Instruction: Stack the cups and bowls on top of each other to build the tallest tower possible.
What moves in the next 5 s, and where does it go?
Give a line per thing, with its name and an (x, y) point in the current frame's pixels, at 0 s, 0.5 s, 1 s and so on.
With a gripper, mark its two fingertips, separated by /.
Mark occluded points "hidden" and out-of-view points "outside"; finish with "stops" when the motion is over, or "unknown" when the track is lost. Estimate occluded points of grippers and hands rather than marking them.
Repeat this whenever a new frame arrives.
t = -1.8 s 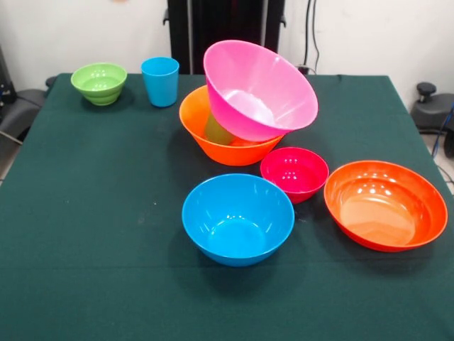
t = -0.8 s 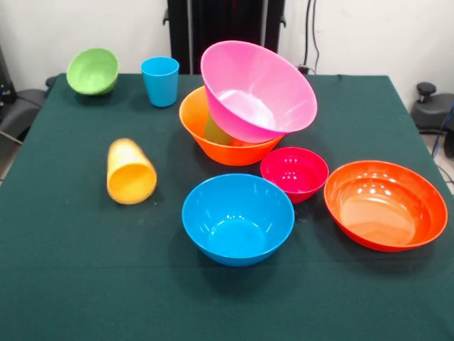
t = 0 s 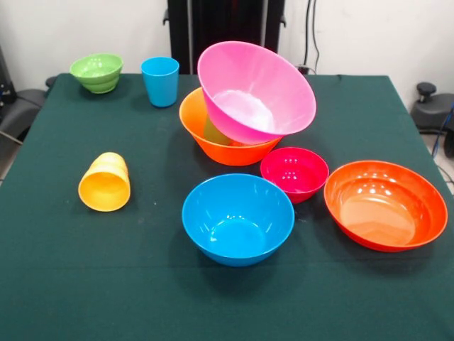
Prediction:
gripper: outside outside (127, 24)/(106, 25) (123, 34)/(103, 35) outside (106, 8)/(87, 8) (120, 18)/(100, 18) (126, 29)/(107, 30) (132, 59)/(113, 61) (137, 67)/(118, 70) (142, 67)/(124, 70)

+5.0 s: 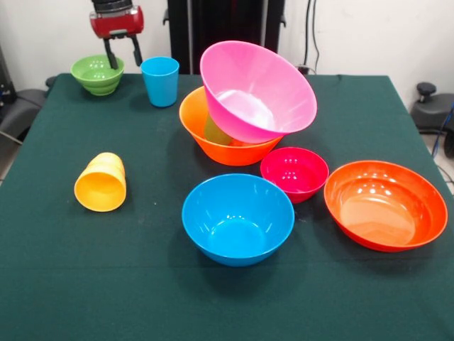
small green bowl: (98, 74) (99, 74) (103, 72) (107, 68) (109, 64) (110, 64) (104, 69) (98, 72) (93, 72) stops
gripper: (142, 67)/(124, 70) (140, 66)/(122, 68) (141, 65)/(123, 68) (147, 66)/(129, 69) (141, 69)/(141, 69) (140, 68)/(139, 68) (143, 66)/(126, 69) (135, 65)/(117, 67) (123, 63)/(105, 65) (126, 68)/(108, 69) (132, 75)/(114, 76)

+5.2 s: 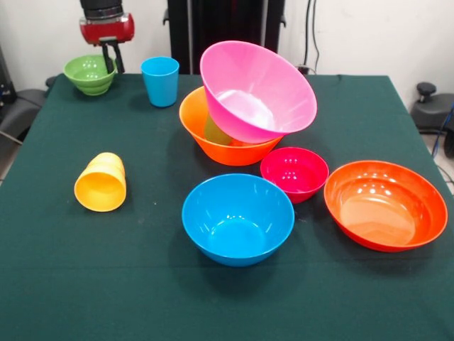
small green bowl: (90, 75) (87, 74) (72, 50) (58, 18) hidden hidden hidden hidden (117, 6) (133, 15) (123, 2)
gripper: (123, 75)/(120, 76) (119, 74)/(118, 74) (99, 49)/(99, 49) outside outside outside outside outside outside (162, 11)/(162, 11) outside

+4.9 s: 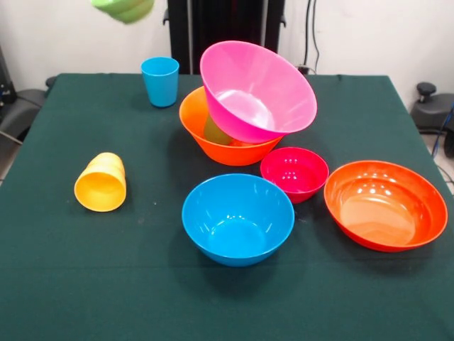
small green bowl: (123, 2) hidden hidden hidden hidden (214, 4) (210, 15) (189, 21) (207, 9) (227, 0) hidden
gripper: outside outside outside outside outside outside (241, 13)/(241, 13) (208, 22)/(208, 22) (235, 6)/(235, 6) outside outside

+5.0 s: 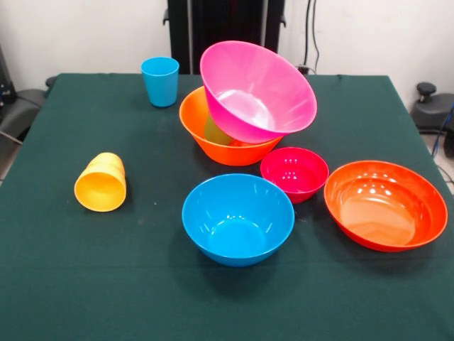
small green bowl: hidden hidden (251, 7) (263, 65) (271, 105) stops
gripper: outside outside outside (283, 12)/(261, 0) (266, 12)/(244, 1) (196, 23)/(180, 14) (101, 34)/(93, 26) (121, 50)/(108, 43) (143, 60)/(128, 54) (155, 70)/(138, 66) (175, 77)/(157, 74)

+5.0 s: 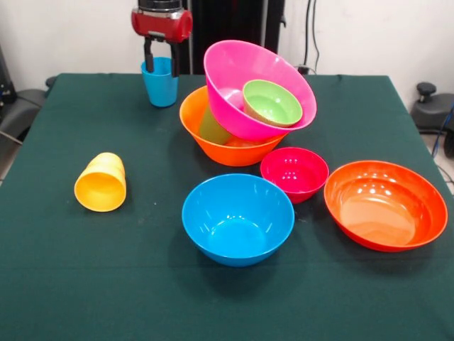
blue cup: (160, 82) (160, 81) (159, 80) (158, 78) (157, 76) (149, 70) (146, 69) (133, 54) (118, 22) (122, 3) hidden
gripper: (176, 77)/(157, 74) (175, 76)/(157, 73) (170, 73)/(153, 70) (174, 74)/(156, 70) (176, 72)/(159, 68) (168, 69)/(165, 69) (165, 68)/(165, 68) (152, 59)/(152, 59) (126, 18)/(126, 18) outside outside

